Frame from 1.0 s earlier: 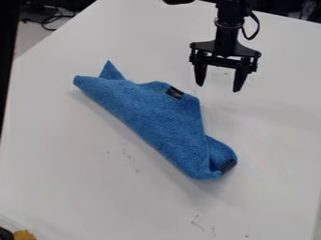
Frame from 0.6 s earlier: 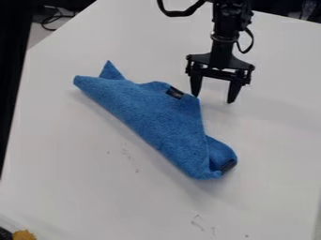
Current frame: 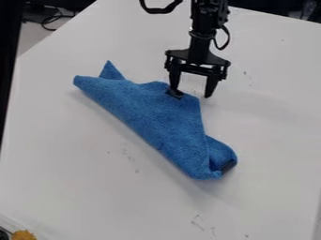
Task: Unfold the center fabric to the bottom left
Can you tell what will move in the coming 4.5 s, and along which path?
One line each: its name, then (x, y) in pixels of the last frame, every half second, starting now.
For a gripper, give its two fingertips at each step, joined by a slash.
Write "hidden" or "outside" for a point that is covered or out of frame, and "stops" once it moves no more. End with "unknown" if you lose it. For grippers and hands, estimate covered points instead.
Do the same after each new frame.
blue cloth: (160, 122) (161, 121) (162, 117) (163, 113) (160, 109) (155, 123) (156, 132) (153, 139) (146, 143) (139, 144)
black robot gripper: (174, 91)/(207, 97) (166, 93)/(198, 99) (167, 83)/(191, 85) (168, 72)/(184, 71) (160, 65)/(170, 62) (133, 85)/(145, 81) (112, 117)/(125, 110) (96, 141)/(109, 133) (79, 160)/(91, 150) (64, 167)/(76, 156)

